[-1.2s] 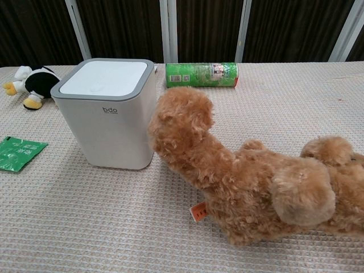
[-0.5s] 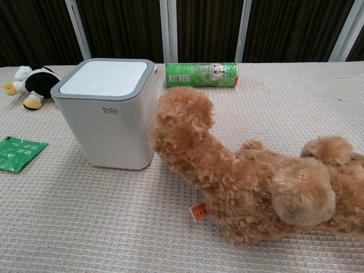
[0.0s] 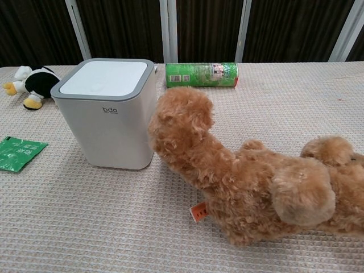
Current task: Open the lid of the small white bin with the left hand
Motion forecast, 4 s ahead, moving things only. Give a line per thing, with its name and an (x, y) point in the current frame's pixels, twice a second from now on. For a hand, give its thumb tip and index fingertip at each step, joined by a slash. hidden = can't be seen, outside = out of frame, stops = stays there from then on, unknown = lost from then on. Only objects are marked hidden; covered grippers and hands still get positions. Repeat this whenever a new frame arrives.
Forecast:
small white lidded bin: (108, 111) (108, 111) (108, 111) (108, 111) (111, 111) (114, 110) (113, 103) (113, 93) (113, 93)
left robot hand: outside outside outside (42, 87)/(86, 73) (55, 97)/(97, 86) (60, 98)/(102, 75) (55, 93)/(98, 56) outside outside

